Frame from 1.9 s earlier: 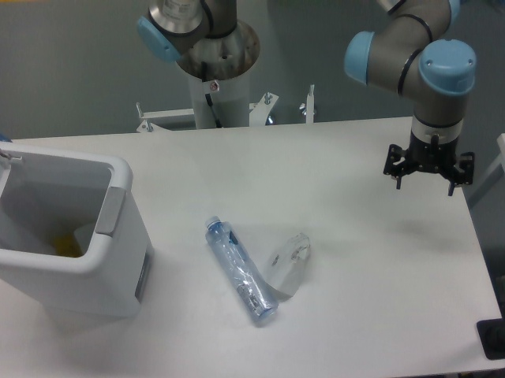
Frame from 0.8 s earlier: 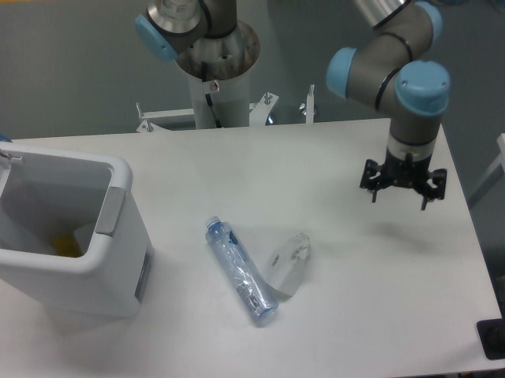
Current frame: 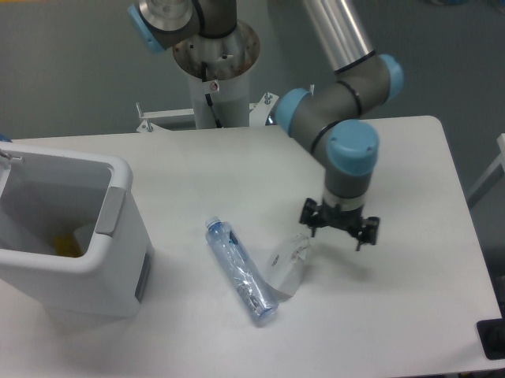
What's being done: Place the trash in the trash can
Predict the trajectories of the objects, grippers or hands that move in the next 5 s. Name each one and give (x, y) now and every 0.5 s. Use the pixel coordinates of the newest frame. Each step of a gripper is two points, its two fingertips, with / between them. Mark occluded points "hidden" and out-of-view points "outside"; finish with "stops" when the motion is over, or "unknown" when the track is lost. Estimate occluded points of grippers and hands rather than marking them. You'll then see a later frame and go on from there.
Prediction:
crumpled white wrapper: (288, 265) (288, 265) (300, 278) (324, 282) (330, 283) (310, 276) (255, 257) (163, 222) (76, 201) (65, 223) (67, 240)
gripper: (363, 245)/(321, 233) (319, 253)/(282, 238) (306, 252)/(302, 251) (331, 248)/(328, 247) (333, 256)/(330, 256) (312, 247)/(308, 247) (264, 235)/(260, 235) (179, 197)/(174, 196) (97, 183)/(88, 180) (77, 178)/(53, 168) (83, 178)/(45, 162)

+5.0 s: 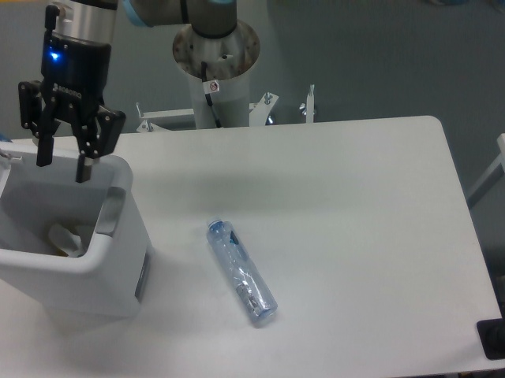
gripper: (83, 178)/(45, 162) (222, 186)/(160, 177) (303, 231)/(250, 229) (310, 260)/(262, 259) (306, 289)/(262, 294) (291, 294)/(250, 302) (281, 297)/(240, 307) (285, 299)/(245, 311) (279, 305)/(252, 314) (278, 305)/(253, 314) (288, 309)/(261, 317)

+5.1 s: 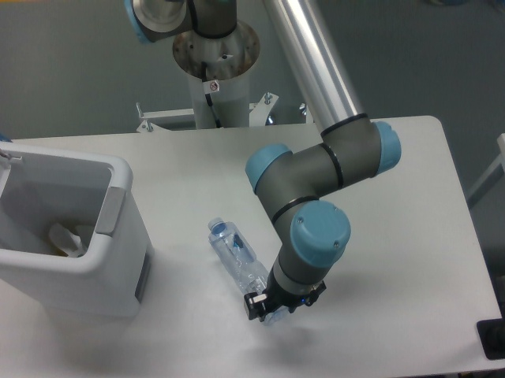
clear plastic bottle: (249, 272) (267, 272) (263, 270) (221, 239) (166, 213) (60, 208) (25, 210) (40, 219) (47, 221) stops
gripper: (289, 309)/(262, 317) (311, 305)/(281, 313) (317, 297)/(278, 302) (284, 267)/(237, 264) (208, 228)/(154, 216) (68, 229)/(15, 208) (41, 240)/outside (48, 238)/outside (140, 246)/(64, 221) (320, 243)/(252, 236) (374, 255)/(314, 251)

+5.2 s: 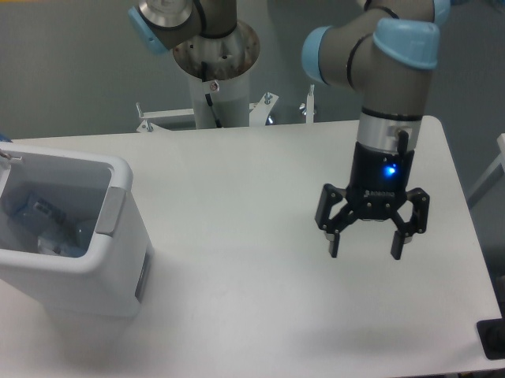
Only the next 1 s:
gripper: (392, 257)/(334, 254) (425, 243)/(369, 247) (425, 237)/(371, 235)

